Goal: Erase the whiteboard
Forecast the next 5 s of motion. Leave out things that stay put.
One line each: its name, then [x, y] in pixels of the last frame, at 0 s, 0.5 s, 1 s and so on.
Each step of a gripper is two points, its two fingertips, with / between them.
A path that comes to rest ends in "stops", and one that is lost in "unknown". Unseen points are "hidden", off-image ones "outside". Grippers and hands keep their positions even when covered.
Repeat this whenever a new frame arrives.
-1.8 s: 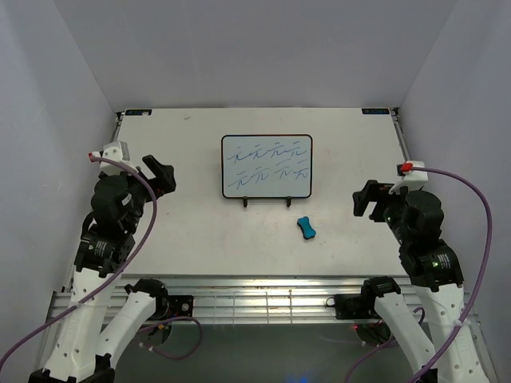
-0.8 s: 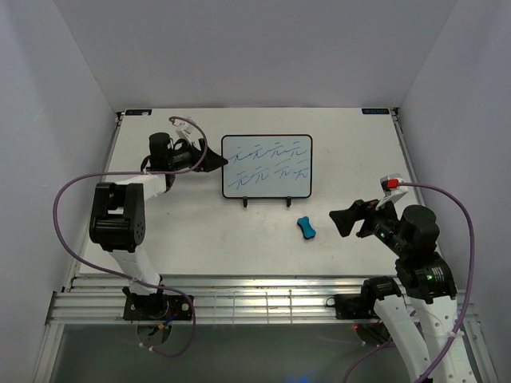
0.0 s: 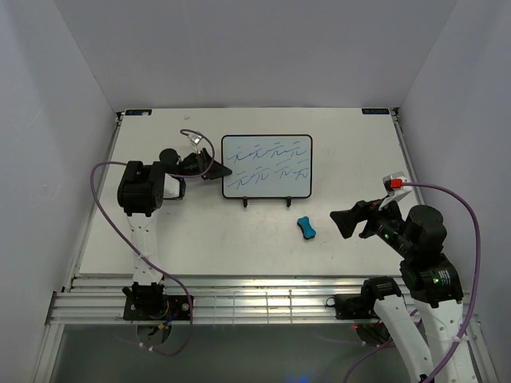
black-framed whiteboard: [267, 166] [267, 166] [267, 164] [268, 162] [268, 160] [266, 145] [241, 157] [228, 183] [229, 205] [229, 228] [231, 233]
blue bone-shaped eraser: [307, 227] [307, 227] [307, 227] [307, 227] [307, 227] [307, 227] [307, 227] [307, 227] [307, 227] [307, 227] [295, 218]
robot's left gripper: [230, 172]/[231, 171] [232, 168]/[232, 167] [234, 171]/[234, 170] [235, 169]/[235, 169] [235, 164]/[235, 164] [233, 154]/[233, 154] [215, 157]/[216, 157] [193, 193]/[194, 193] [203, 212]/[204, 213] [205, 223]/[205, 223] [207, 225]/[208, 225]
robot's right gripper: [332, 211]/[355, 204] [331, 212]/[354, 204] [330, 213]/[353, 205] [330, 213]/[352, 204] [329, 212]/[352, 204] [328, 211]/[349, 206] [317, 212]/[337, 214] [307, 220]/[328, 218] [303, 234]/[319, 229] [302, 229]/[312, 225] [302, 224]/[309, 221]

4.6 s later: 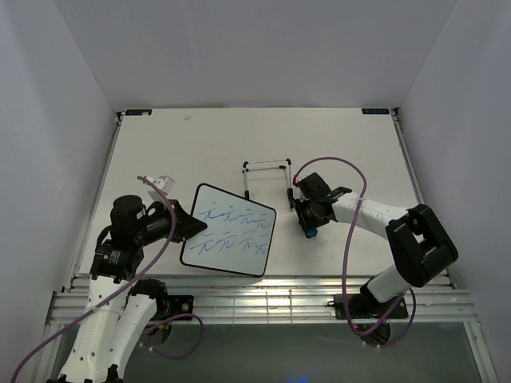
black-framed whiteboard: [229, 231] [232, 234] [234, 236] [234, 238] stops
blue bone-shaped eraser: [307, 227] [291, 216] [250, 210] [216, 213] [217, 218] [213, 219] [218, 220] [221, 220] [219, 214] [244, 219] [233, 231]
robot's right gripper: [303, 228]/[312, 225] [301, 221]/[308, 218] [245, 207]/[250, 201] [212, 216]/[217, 209] [217, 223]/[221, 216] [206, 223]/[211, 216] [219, 225]/[223, 219] [218, 224]/[223, 218] [218, 211]/[223, 207] [240, 224]/[245, 220] [233, 229]/[238, 226]

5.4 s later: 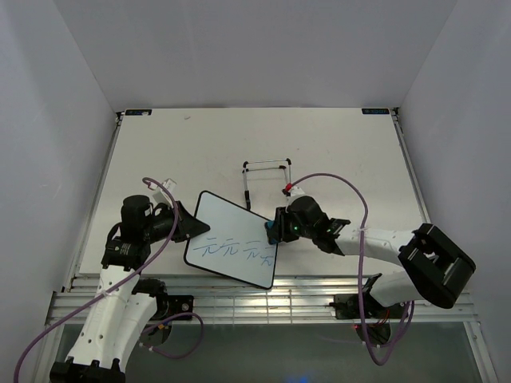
black-framed whiteboard: [232, 240] [231, 237] [230, 235] [229, 234] [228, 234] [227, 234] [225, 233] [225, 233] [225, 233] [222, 231] [225, 234]
blue bone-shaped eraser: [272, 232] [261, 226] [272, 225] [258, 228] [222, 230] [257, 233] [240, 235] [221, 238] [237, 241] [207, 230] [195, 248]
robot's left gripper: [208, 226]/[209, 226] [209, 222]/[210, 222] [208, 222]/[209, 222] [207, 221]/[208, 221] [205, 219]/[206, 219] [206, 219]/[207, 219] [202, 217]/[203, 217] stops
robot's right gripper: [268, 233]/[273, 231] [220, 224]/[224, 221] [279, 227]/[285, 227] [265, 228]/[270, 227] [217, 230]/[222, 228] [261, 235]/[267, 234] [232, 236]/[237, 234] [209, 239]/[214, 236] [244, 247]/[250, 245] [201, 233]/[207, 230] [195, 244]/[201, 240]

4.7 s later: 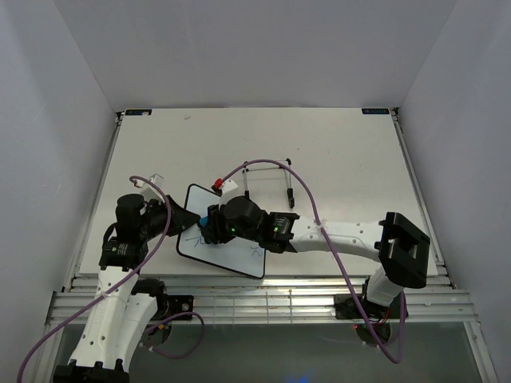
black-framed whiteboard: [221, 231] [227, 236] [231, 238] [226, 236] [225, 232] [223, 228] [221, 222] [218, 215] stops
blue bone-shaped eraser: [207, 230] [187, 260] [197, 264] [239, 252] [249, 250] [259, 248] [263, 244] [259, 235] [260, 230] [256, 226] [263, 221]
robot's left gripper: [200, 217]/[200, 216] [205, 218]/[206, 218] [208, 219]/[209, 219] [205, 219]/[206, 219] [200, 213]/[200, 213] [202, 213]/[203, 212] [198, 208]/[199, 208] [197, 206]/[198, 205] stops
robot's right gripper: [201, 233]/[207, 230] [182, 265]/[188, 259] [194, 265]/[199, 260] [236, 254]/[242, 251] [187, 242]/[193, 237] [234, 252]/[239, 248] [259, 244]/[265, 242] [253, 240]/[259, 238] [257, 229]/[263, 228] [249, 227]/[254, 226] [262, 220]/[268, 219]

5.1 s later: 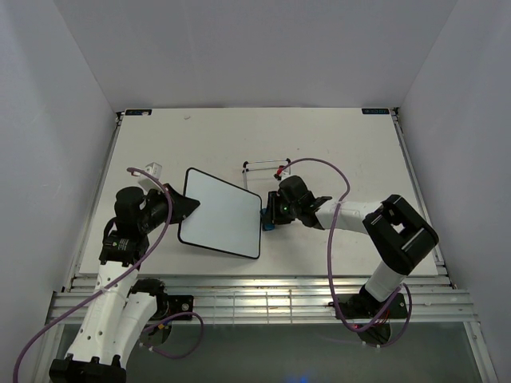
black-framed whiteboard: [220, 213] [220, 215] [228, 228] [227, 228] [228, 230] [231, 232] [233, 231] [234, 234] [232, 234] [231, 229] [230, 219]
blue bone-shaped eraser: [267, 219] [237, 226] [283, 199] [329, 205] [341, 212] [340, 219] [329, 217] [280, 224] [269, 224] [291, 221] [324, 219]
robot's left gripper: [198, 202]/[199, 202] [197, 203]/[198, 203] [204, 212]/[205, 212] [204, 212]/[205, 212] [206, 215]/[207, 215] [209, 215]/[209, 215] [211, 213]/[211, 213] [211, 216]/[212, 216] [209, 218]/[209, 218] [207, 219]/[207, 219] [206, 205]/[207, 205]
robot's right gripper: [262, 220]/[268, 219] [232, 226]/[237, 224] [304, 188]/[310, 187] [341, 203]/[347, 205] [338, 214]/[345, 216] [336, 218]/[342, 219] [327, 216]/[333, 217] [266, 225]/[270, 222] [266, 226]/[271, 225] [290, 218]/[296, 217] [324, 218]/[335, 219]

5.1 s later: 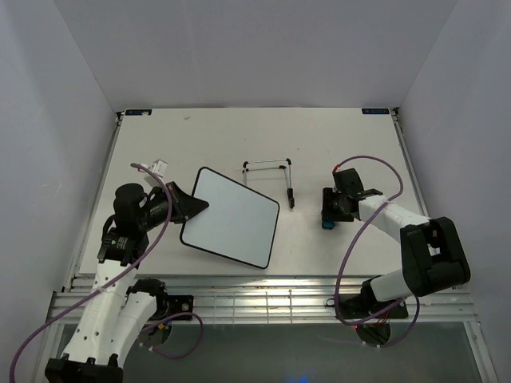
black-framed whiteboard: [230, 218] [243, 176] [266, 156] [276, 159] [279, 160] [276, 164] [273, 168] [270, 170] stops
robot's left gripper: [207, 202]/[207, 202] [213, 167]/[214, 167] [235, 146]/[235, 146] [249, 147]/[249, 147] [251, 149]/[251, 149] [246, 156]/[246, 157] [242, 168]/[242, 169] [237, 173]/[237, 173] [231, 168]/[235, 178] [223, 167]/[229, 176] [192, 148]/[202, 152]
robot's right gripper: [323, 218]/[337, 218] [330, 210]/[348, 211] [337, 205]/[357, 206] [339, 211]/[358, 212] [337, 211]/[356, 211] [335, 211]/[354, 211] [336, 210]/[355, 209] [335, 210]/[354, 209] stops

